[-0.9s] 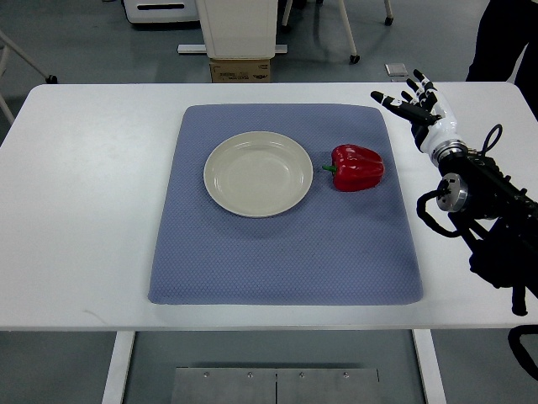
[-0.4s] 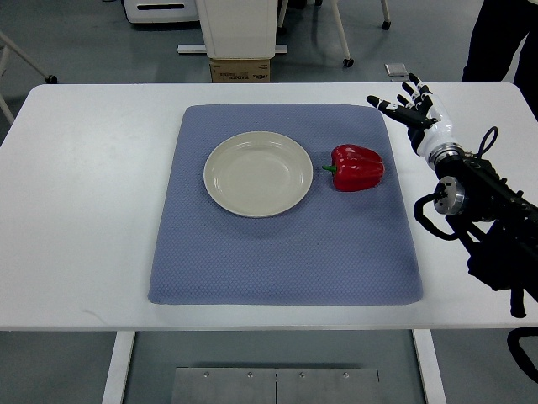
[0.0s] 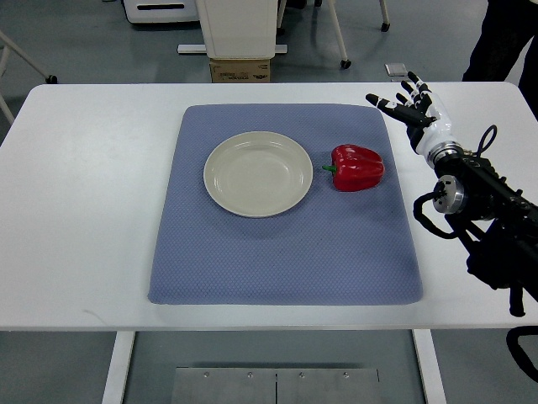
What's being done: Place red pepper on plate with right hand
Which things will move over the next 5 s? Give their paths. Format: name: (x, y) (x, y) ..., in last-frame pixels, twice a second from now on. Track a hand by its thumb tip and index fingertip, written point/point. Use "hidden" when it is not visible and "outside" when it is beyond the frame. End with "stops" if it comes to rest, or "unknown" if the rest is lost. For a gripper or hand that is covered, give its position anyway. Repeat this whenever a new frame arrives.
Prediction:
five-fingered robot hand: (367, 97)/(409, 72) (368, 95)/(410, 70) (369, 92)/(411, 68) (369, 88)/(411, 65) (370, 85)/(412, 62) (368, 86)/(407, 55) (356, 109)/(382, 57) (339, 151)/(343, 81) (345, 185)/(335, 116) (350, 196)/(335, 130) (348, 192)/(333, 146)

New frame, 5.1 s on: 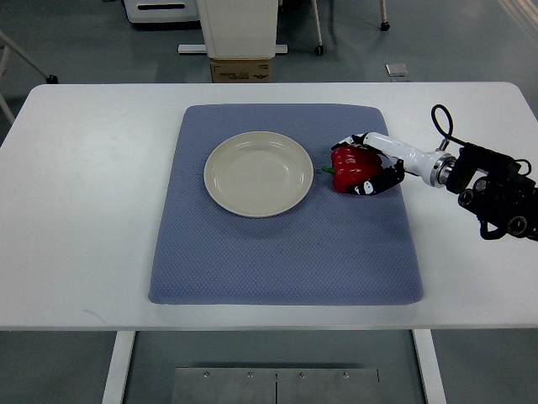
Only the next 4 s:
red bell pepper: (355, 169) (348, 149) (303, 139) (265, 156) (260, 174) (266, 162) stops
five-fingered robot hand: (348, 191)/(332, 148) (340, 170)/(326, 127) (296, 160)/(283, 117) (256, 177)/(244, 133) (251, 195)/(240, 151) (255, 182)/(244, 137) (287, 157)/(292, 114) (320, 133)/(340, 90) (351, 109)/(386, 67)

